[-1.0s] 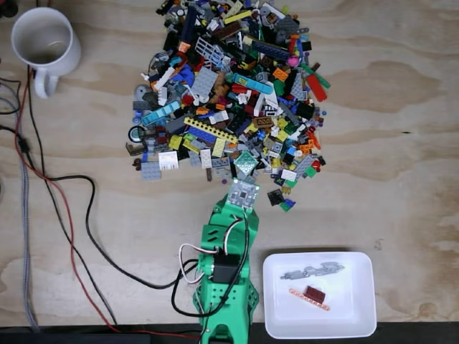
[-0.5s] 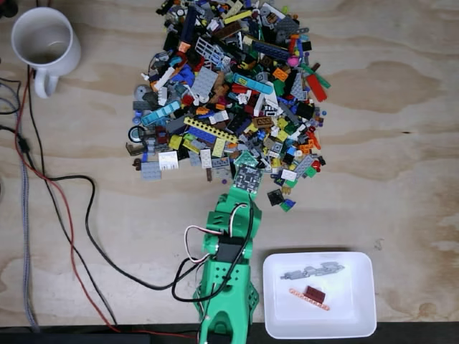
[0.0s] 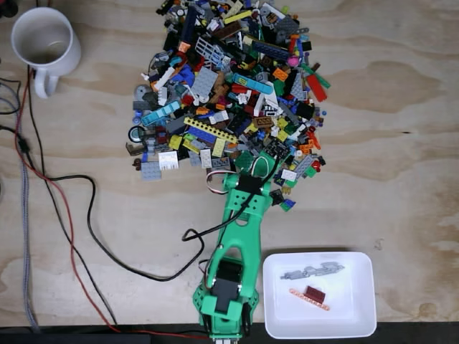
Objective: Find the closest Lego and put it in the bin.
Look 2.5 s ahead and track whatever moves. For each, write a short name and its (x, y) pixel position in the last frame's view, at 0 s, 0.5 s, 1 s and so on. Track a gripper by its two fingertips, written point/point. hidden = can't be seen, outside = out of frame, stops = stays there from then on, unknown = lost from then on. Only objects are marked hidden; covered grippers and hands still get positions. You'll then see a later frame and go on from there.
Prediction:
gripper: (248, 212)/(241, 206) (248, 211)/(242, 204) (250, 210)/(247, 206) (275, 205)/(272, 200) (304, 287)/(304, 280) (322, 246)/(319, 234)

